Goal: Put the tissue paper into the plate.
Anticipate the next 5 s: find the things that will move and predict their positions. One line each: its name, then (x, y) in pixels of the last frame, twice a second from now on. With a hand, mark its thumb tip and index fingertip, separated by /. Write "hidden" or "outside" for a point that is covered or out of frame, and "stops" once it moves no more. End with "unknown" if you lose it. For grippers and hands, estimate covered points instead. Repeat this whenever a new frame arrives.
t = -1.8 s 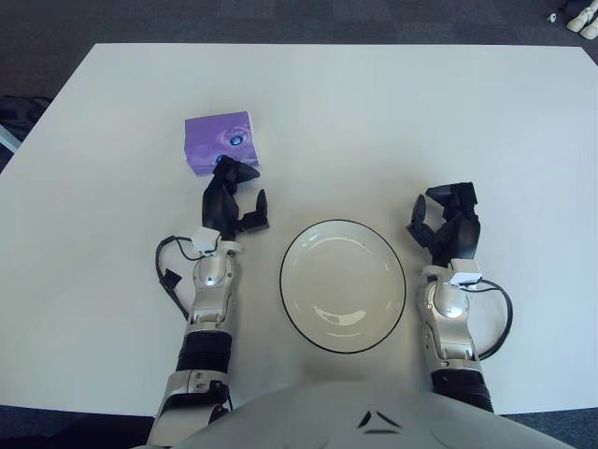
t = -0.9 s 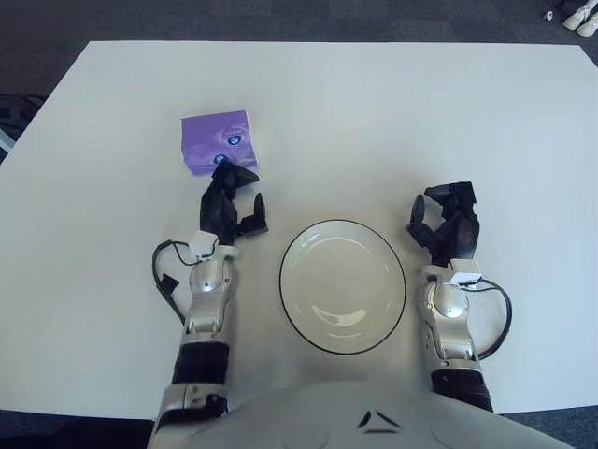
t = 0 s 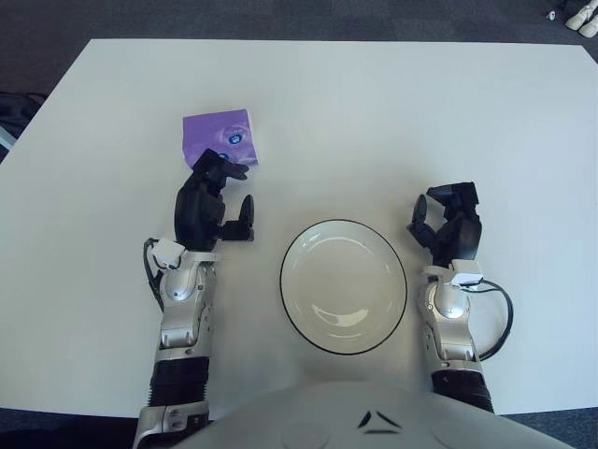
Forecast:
left robot hand: (249, 195)/(248, 169) (244, 186)/(246, 159) (239, 176)/(245, 149) (234, 166)/(244, 139) (240, 166)/(245, 113) (247, 166)/(247, 86) (254, 163)/(256, 75) (246, 171)/(257, 93) (243, 173)/(257, 102) (243, 167)/(255, 99) (243, 164)/(254, 97)

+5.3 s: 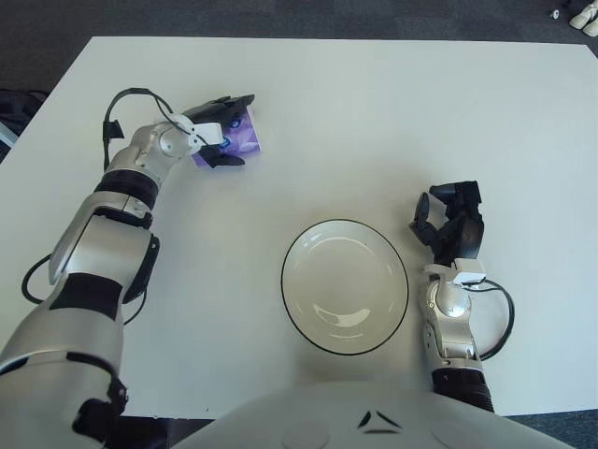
purple tissue pack: (223, 133) (226, 134) (226, 138) (226, 138) (227, 138) (227, 138) (247, 144) (273, 138) (284, 127) (311, 155) (327, 194)
left robot hand: (244, 163)/(253, 96) (247, 159)/(257, 106) (247, 159)/(260, 118) (245, 158)/(251, 117) (243, 157)/(243, 117) (241, 155)/(235, 116) (258, 155)/(248, 117) (274, 153)/(274, 111) (279, 153)/(289, 109) (304, 181)/(326, 147) (311, 218)/(346, 208)

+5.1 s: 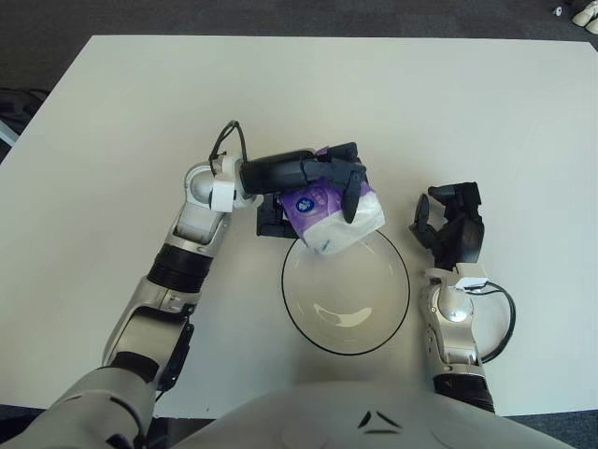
purple tissue pack: (330, 202) (314, 220) (329, 223) (333, 235) (337, 245) (341, 253) (344, 257) (345, 251) stops
left robot hand: (311, 226)/(349, 222) (292, 245)/(333, 255) (314, 244)/(351, 266) (313, 263)/(355, 263) (311, 264)/(367, 246) (308, 254)/(386, 220) (303, 245)/(401, 194) (292, 258)/(396, 195) (294, 272)/(391, 197) (300, 253)/(387, 169) (295, 206)/(358, 133)

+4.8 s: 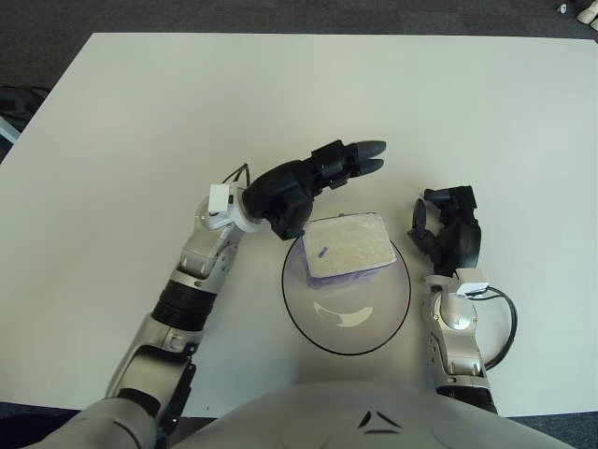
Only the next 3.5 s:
left robot hand: (303, 231)/(385, 145) (283, 169)/(317, 116) (269, 149)/(279, 111) (259, 158)/(262, 123) (254, 168)/(252, 136) (272, 178)/(268, 157) (279, 178)/(278, 160) (276, 173)/(276, 156)

